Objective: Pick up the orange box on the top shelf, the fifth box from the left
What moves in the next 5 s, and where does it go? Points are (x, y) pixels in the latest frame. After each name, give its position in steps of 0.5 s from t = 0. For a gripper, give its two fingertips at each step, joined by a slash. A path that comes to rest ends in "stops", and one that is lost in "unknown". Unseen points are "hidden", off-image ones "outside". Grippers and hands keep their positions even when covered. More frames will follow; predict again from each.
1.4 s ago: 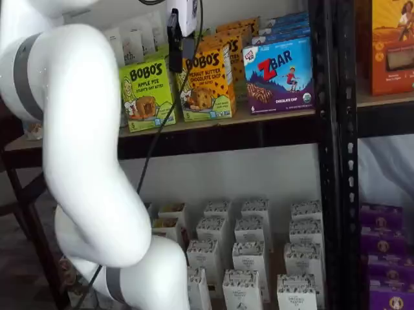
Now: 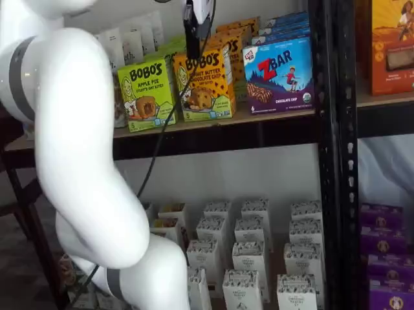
gripper: (196, 56)/(206, 37) (203, 57)/(211, 36) (207, 56)/(215, 35) (211, 56)/(219, 37) (210, 61)/(218, 44) (211, 67)/(219, 52) (213, 73)/(220, 58) (213, 76)/(221, 61) stops

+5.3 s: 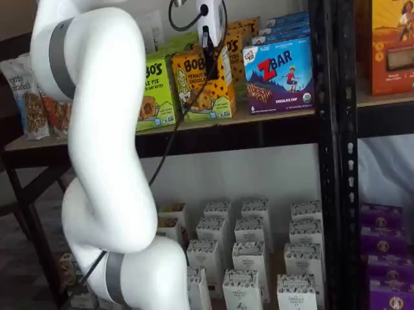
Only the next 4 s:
orange Bobo's peanut butter box: (204, 84) (204, 84) (204, 84) (203, 84) (202, 83) (202, 82) (202, 80) (196, 78) (185, 79)
gripper: (215, 75)/(220, 63) (214, 76)/(220, 64) (214, 76)/(219, 65) (214, 76)/(218, 68) (213, 73)/(216, 65) (212, 70)/(216, 63) (211, 68)/(215, 62) (206, 66)/(209, 60) (195, 66)/(199, 60)

